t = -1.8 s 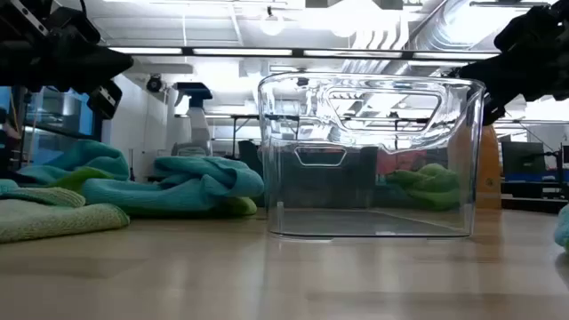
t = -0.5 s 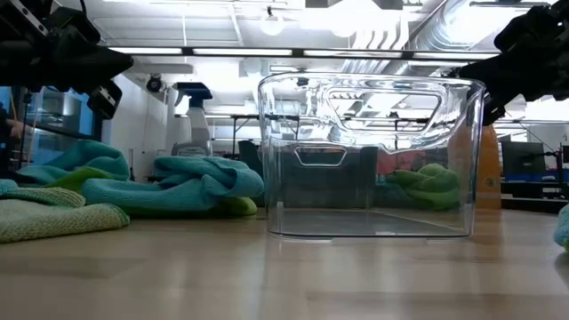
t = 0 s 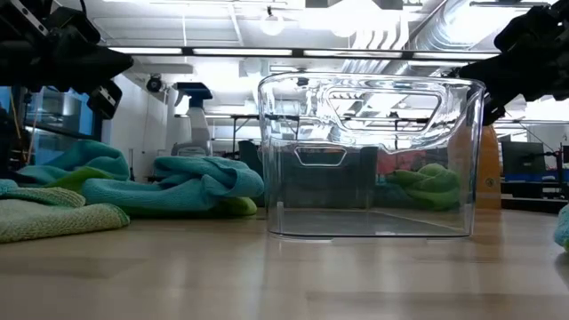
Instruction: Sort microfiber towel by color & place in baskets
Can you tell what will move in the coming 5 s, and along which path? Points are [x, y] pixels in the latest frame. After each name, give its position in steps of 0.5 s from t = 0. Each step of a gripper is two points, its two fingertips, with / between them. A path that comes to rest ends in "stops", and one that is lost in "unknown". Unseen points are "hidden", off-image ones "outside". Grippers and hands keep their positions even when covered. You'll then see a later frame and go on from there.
robot's right gripper: [460, 74]/[460, 74] [460, 74]/[460, 74] [460, 74]/[460, 74] [460, 74]/[460, 74] [460, 74]/[460, 74] [460, 74]/[460, 74] [460, 74]/[460, 74] [460, 74]/[460, 74] [449, 55]/[449, 55] outside [414, 86]/[429, 99]

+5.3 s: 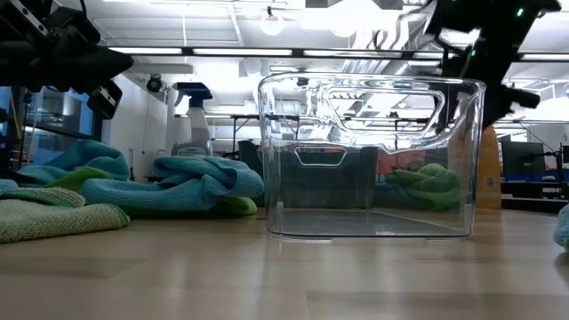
green microfiber towel: [425, 187] [426, 187] [426, 184] [426, 180] [402, 118] [373, 46] [385, 20] [378, 11] [381, 12] [324, 73] [373, 126]
robot's right gripper: [435, 136]/[463, 141] [433, 166]/[462, 166] [439, 177]/[455, 176] [438, 152]/[439, 152] [403, 72]/[403, 72] outside outside outside outside outside [355, 35]/[355, 35]

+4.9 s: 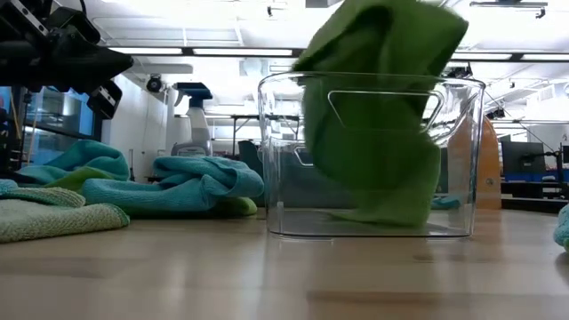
green microfiber towel: [375, 114] [363, 173] [366, 177] stops
robot's left gripper: [134, 63]/[134, 63] [134, 63]/[134, 63] [134, 63]/[133, 63] [134, 63]/[134, 63] [136, 60]/[136, 60] [145, 25]/[145, 25] outside [199, 11]/outside [170, 112]/[182, 87] [155, 174]/[177, 156] [181, 180]/[199, 165]
robot's right gripper: [363, 6]/[363, 6] [339, 131]/[339, 131] [350, 141]/[347, 149] [360, 83]/[346, 102] [357, 40]/[355, 60] [388, 40]/[394, 69] [386, 29]/[393, 56] [386, 15]/[391, 42] [384, 5]/[387, 33] stops

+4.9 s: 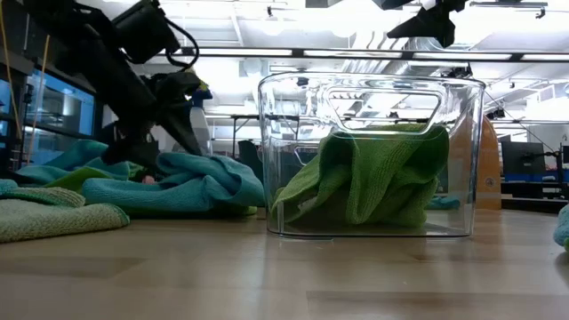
blue microfiber towel: [184, 186] [194, 166] [231, 58] [224, 41] [243, 77] [268, 127] [289, 169] [292, 171] stops
robot's left gripper: [181, 178]/[202, 159] [216, 94]/[216, 93] outside outside outside [320, 71]/[320, 71] [300, 163]/[300, 163] [296, 158]/[307, 153] [297, 105]/[311, 93] outside outside
robot's right gripper: [382, 9]/[387, 35] [382, 9]/[387, 35] outside outside outside outside outside outside stops

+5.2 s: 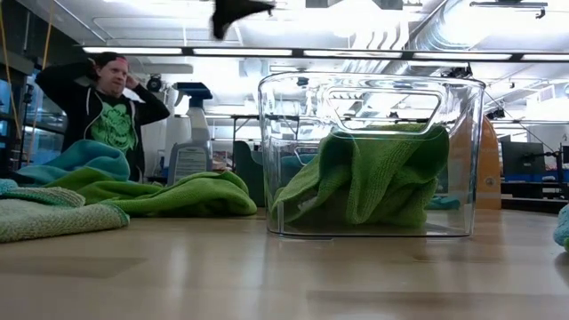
green microfiber towel: [188, 196] [188, 196] [188, 196] [188, 196] [194, 199] [185, 179] [205, 27] [236, 0] [297, 3] [353, 53] [357, 104]
robot's left gripper: [274, 5]/outside [229, 70]/[231, 41] [201, 142]/[203, 128] [206, 183]/[205, 181] [203, 219]/[204, 221] [200, 166]/[200, 165] [207, 18]/[207, 18] outside outside [363, 27]/[363, 27] [339, 139]/[339, 139]

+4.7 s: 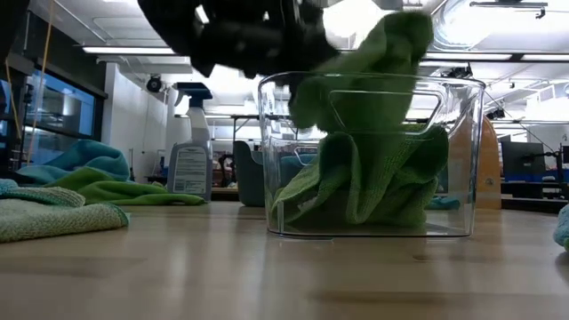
green microfiber towel: [366, 180] [355, 184] [343, 188] stops
green microfiber towel: [366, 84] [351, 117] [336, 149] [336, 149] [336, 149] [330, 157] [329, 161] [332, 163] [335, 165] stops
clear plastic bin: [371, 156] [361, 156] [351, 156] [351, 156] [351, 156] [351, 156] [350, 156] [347, 156] stops
robot's left gripper: [370, 79]/[370, 79] [332, 148]/[332, 148] [327, 142]/[336, 125] [292, 51]/[294, 27] outside outside outside stops
robot's right gripper: outside outside outside outside [346, 56]/[346, 69] [351, 119]/[351, 120] [337, 191]/[336, 191] [341, 205]/[341, 205] [334, 121]/[334, 121] [411, 79]/[410, 96] outside

